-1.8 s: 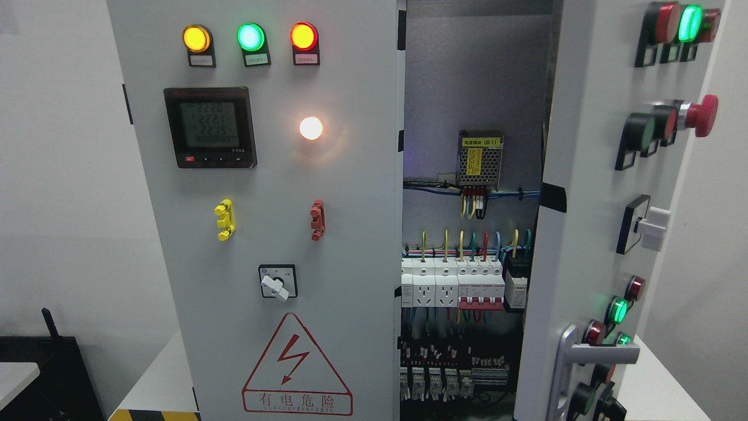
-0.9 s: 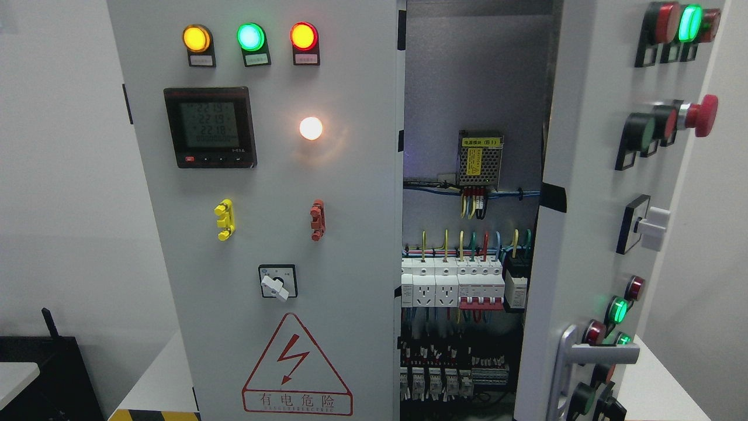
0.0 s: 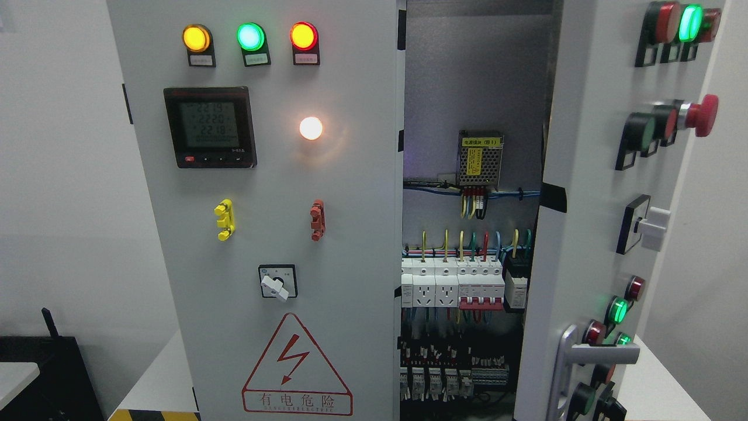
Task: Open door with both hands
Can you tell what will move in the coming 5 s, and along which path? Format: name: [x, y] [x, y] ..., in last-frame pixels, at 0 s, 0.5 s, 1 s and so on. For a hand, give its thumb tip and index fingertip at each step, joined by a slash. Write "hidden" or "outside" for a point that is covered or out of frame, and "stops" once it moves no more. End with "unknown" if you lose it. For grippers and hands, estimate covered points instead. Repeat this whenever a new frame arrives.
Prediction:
left hand: outside outside outside outside outside [45, 321]/[66, 326] [93, 281]/[121, 287] [137, 253]/[181, 262] [162, 230]/[242, 248] [186, 207]/[304, 233] [243, 178]/[366, 210]

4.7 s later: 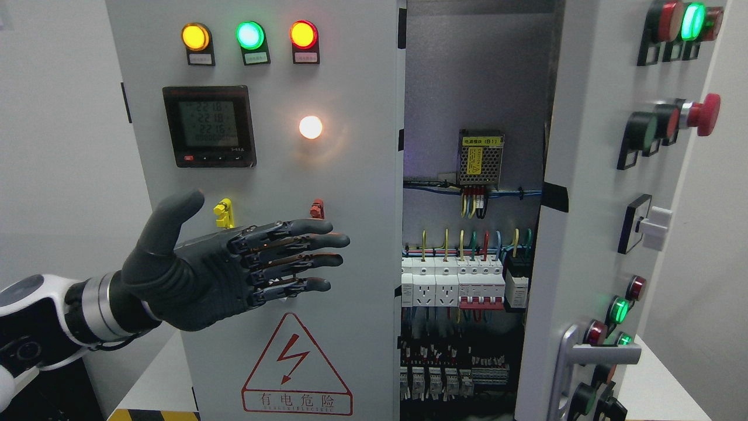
grey cabinet door with handle and push buttons: [612, 206] [612, 206] [612, 206] [612, 206] [622, 206] [638, 207] [668, 213] [692, 219] [700, 224] stops
left hand: [196, 198]/[330, 227] [276, 163]/[391, 199] [354, 136]/[463, 181] [427, 136]/[528, 187] [485, 149]/[569, 202] [537, 161]/[605, 214] [582, 164]/[649, 223] [660, 195]/[729, 261] [732, 223]/[747, 294] [747, 259]/[747, 323] [747, 289]/[747, 342]

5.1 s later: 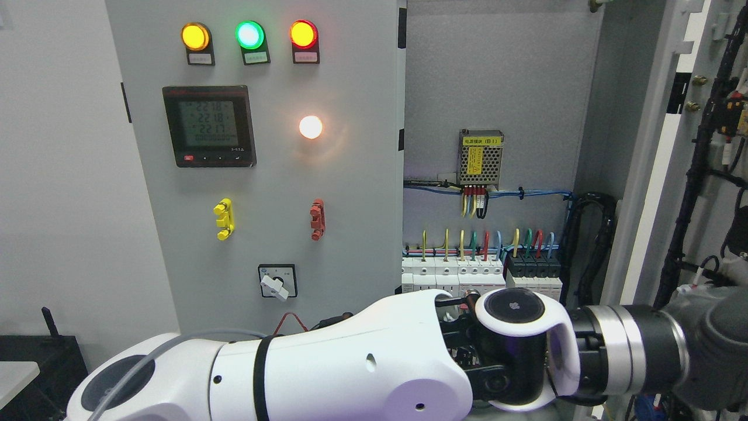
left hand: [747, 295]/[747, 345] [710, 281]/[744, 338] [674, 267]/[741, 331] [637, 254]/[737, 324] outside outside outside outside outside outside outside

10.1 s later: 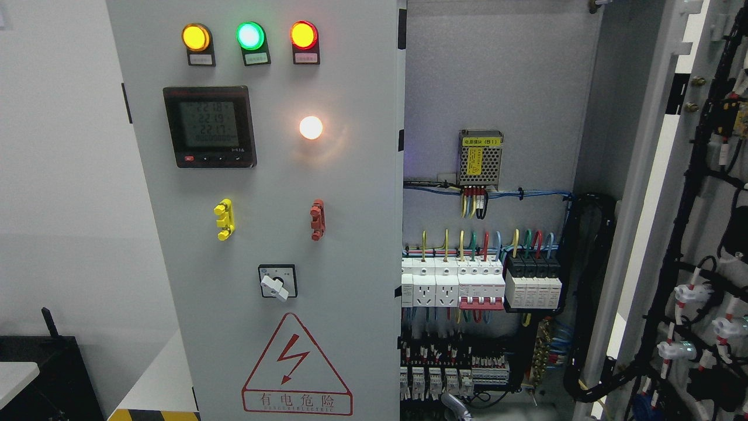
right hand: [464, 420]/[444, 398] [446, 390]/[430, 363] [432, 362]/[418, 341] [426, 350]/[412, 333] [423, 343]/[409, 327] [422, 337]/[407, 324] [420, 333]/[406, 320] [420, 330]/[404, 317] [420, 329]/[401, 317] stops

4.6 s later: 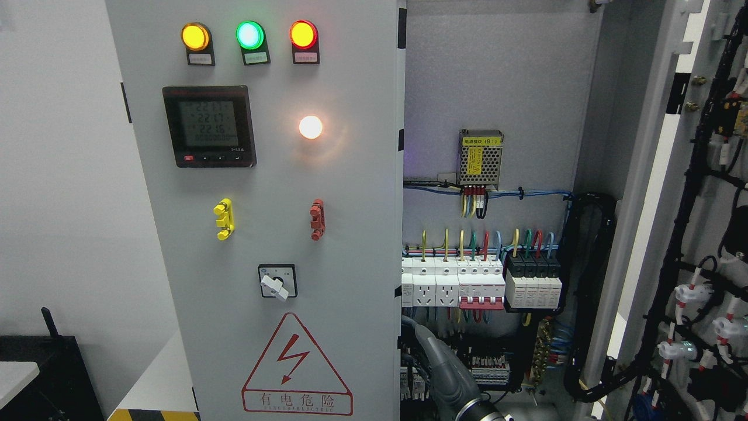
robot's right hand: [404, 325] [404, 324] [402, 325] [396, 324] [392, 324] [391, 324] [394, 323] [393, 323] [391, 321] stops

